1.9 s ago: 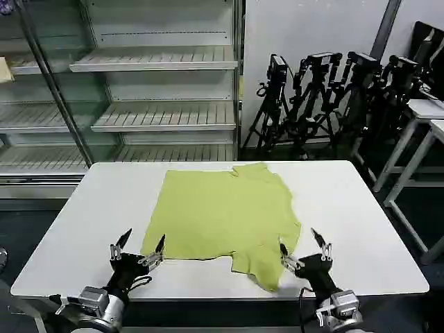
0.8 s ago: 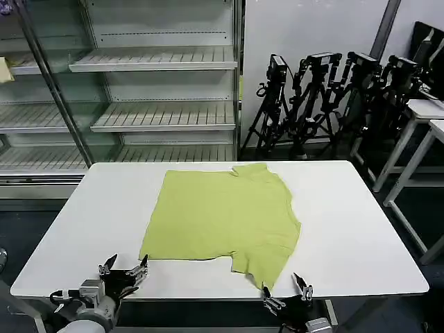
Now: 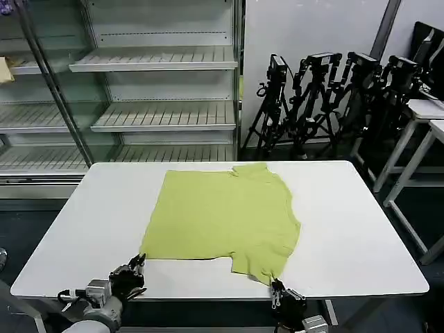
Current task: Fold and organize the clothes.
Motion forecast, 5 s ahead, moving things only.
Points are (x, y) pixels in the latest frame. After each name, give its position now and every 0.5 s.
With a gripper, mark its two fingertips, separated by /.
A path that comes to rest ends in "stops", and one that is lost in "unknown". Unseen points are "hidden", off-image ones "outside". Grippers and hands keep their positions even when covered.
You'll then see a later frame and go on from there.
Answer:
lime green T-shirt: (225, 219) (225, 218) (225, 211) (223, 202) (223, 201) (223, 201) (223, 202) (223, 202) (223, 208) (223, 223) (223, 236)
robot's left gripper: (142, 254)/(143, 254) (144, 238)/(144, 238) (149, 221)/(149, 221) (150, 209)/(151, 209) (142, 207)/(164, 207) (138, 209)/(161, 210) (150, 217)/(150, 217) (152, 221)/(152, 221) (150, 227)/(151, 227) (140, 245)/(141, 245) (122, 258)/(148, 262)
robot's right gripper: (272, 277)/(272, 277) (274, 254)/(274, 254) (273, 219)/(273, 219) (273, 196)/(273, 196) (264, 200)/(285, 193) (272, 208)/(293, 201) (288, 222)/(288, 222) (288, 226)/(288, 226) (291, 231)/(291, 231) (298, 246)/(298, 246) (292, 274)/(317, 265)

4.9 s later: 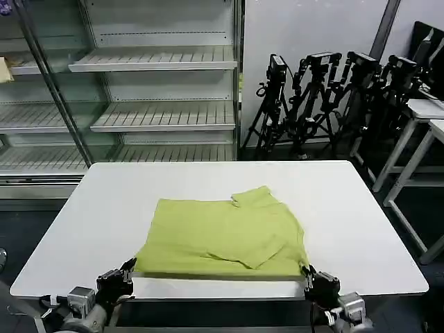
lime green T-shirt: (223, 235) (224, 241) (224, 244) (224, 244) (224, 244) (224, 244) (224, 244) (222, 243) (222, 243) (222, 243) (221, 247)
robot's left gripper: (134, 257)/(135, 257) (117, 258)/(145, 263) (129, 234)/(156, 241) (144, 210)/(167, 216) (147, 200)/(168, 204) (149, 196)/(169, 200) (161, 200)/(161, 200) (164, 201)/(164, 201) (163, 201)/(163, 201) (161, 198)/(161, 198) (159, 207)/(160, 207)
robot's right gripper: (302, 265)/(304, 264) (297, 275)/(323, 264) (290, 235)/(315, 227) (267, 197)/(290, 192) (259, 187)/(279, 183) (259, 190)/(278, 187) (267, 189)/(267, 189) (265, 191)/(265, 191) (265, 189)/(265, 189) (266, 186)/(266, 186) (273, 195)/(273, 195)

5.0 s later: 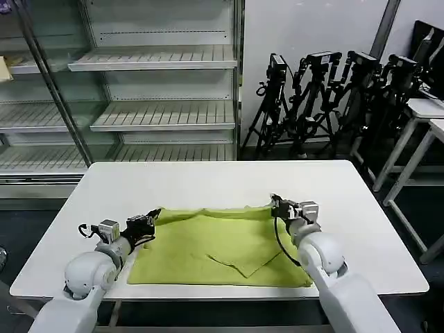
lime green T-shirt: (221, 247) (221, 250) (221, 253) (221, 254) (221, 256) (221, 256) (221, 256) (221, 256) (221, 256) (207, 255) (183, 252)
robot's left gripper: (159, 207)/(160, 207) (159, 214)/(160, 214) (162, 223)/(162, 223) (158, 224)/(158, 224) (157, 228)/(157, 228) (143, 224)/(166, 230) (142, 233)/(165, 235) (154, 245)/(154, 245) (158, 247)/(158, 247) (137, 243)/(137, 243) (90, 224)/(90, 224)
robot's right gripper: (273, 195)/(273, 195) (278, 211)/(278, 211) (280, 221)/(280, 221) (282, 224)/(282, 224) (283, 230)/(283, 230) (276, 233)/(299, 229) stops

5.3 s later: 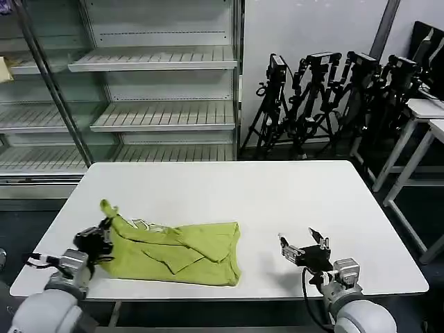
lime green T-shirt: (169, 251) (186, 252) (196, 253) (197, 253) (197, 254) (197, 254) (197, 254) (197, 254) (196, 254) (129, 248) (76, 237)
robot's left gripper: (105, 217)/(106, 217) (167, 222)/(167, 223) (212, 231)/(212, 231) (211, 228)/(235, 235) (205, 215)/(230, 222) (159, 226)/(185, 228) (154, 237)/(178, 236) (171, 244)/(172, 244) (172, 245)/(173, 245) (127, 235)/(127, 235) (36, 202)/(37, 202)
robot's right gripper: (281, 232)/(306, 227) (285, 229)/(310, 224) (292, 224)/(318, 219) (293, 221)/(319, 216) (295, 218)/(321, 213) (292, 218)/(318, 212) (291, 220)/(317, 215) (290, 221)/(316, 215) (289, 221)/(315, 216) (286, 221)/(312, 216) (284, 222)/(310, 216)

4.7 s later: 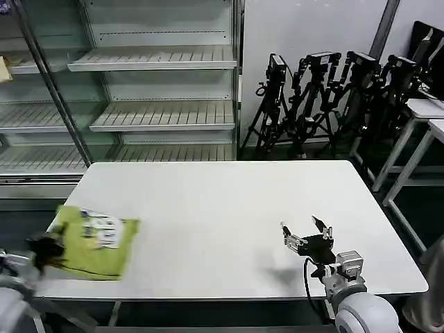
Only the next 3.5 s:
lime green T-shirt: (93, 243) (65, 233) (114, 235) (162, 238) (202, 240) (207, 241) stops
robot's left gripper: (84, 227)/(84, 227) (55, 204)/(55, 204) (164, 235)/(164, 235) (212, 222)/(213, 222) (224, 209)/(248, 218) (207, 195)/(233, 203) (142, 190)/(169, 195) (124, 193)/(152, 198)
robot's right gripper: (285, 221)/(310, 215) (286, 222)/(312, 217) (289, 220)/(315, 215) (304, 207)/(331, 202) (312, 199)/(339, 194) (308, 189)/(334, 184) (288, 180)/(313, 175) (274, 179)/(298, 173)

